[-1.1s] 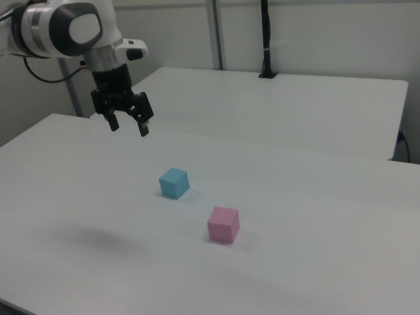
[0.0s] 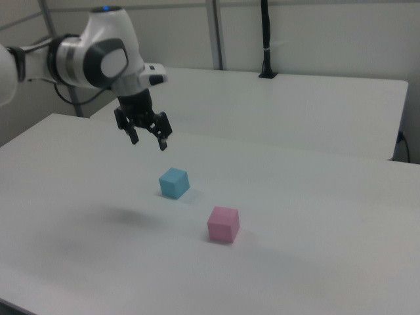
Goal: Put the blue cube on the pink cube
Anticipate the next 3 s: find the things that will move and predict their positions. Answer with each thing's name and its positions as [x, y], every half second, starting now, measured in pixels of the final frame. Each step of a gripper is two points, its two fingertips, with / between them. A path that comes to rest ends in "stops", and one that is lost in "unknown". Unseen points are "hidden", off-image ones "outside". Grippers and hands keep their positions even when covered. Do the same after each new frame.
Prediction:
blue cube: [174, 183] [174, 183] [175, 182] [183, 176] [195, 181] [209, 193] [222, 204]
pink cube: [224, 224] [224, 224] [224, 224] [224, 224] [226, 225] [229, 227] [233, 229]
gripper: [164, 149]/[138, 143] [177, 167]/[152, 162] [182, 183]/[159, 178] [184, 183]/[169, 180] [213, 182]/[195, 180] [233, 210]/[214, 208] [243, 208]/[211, 205]

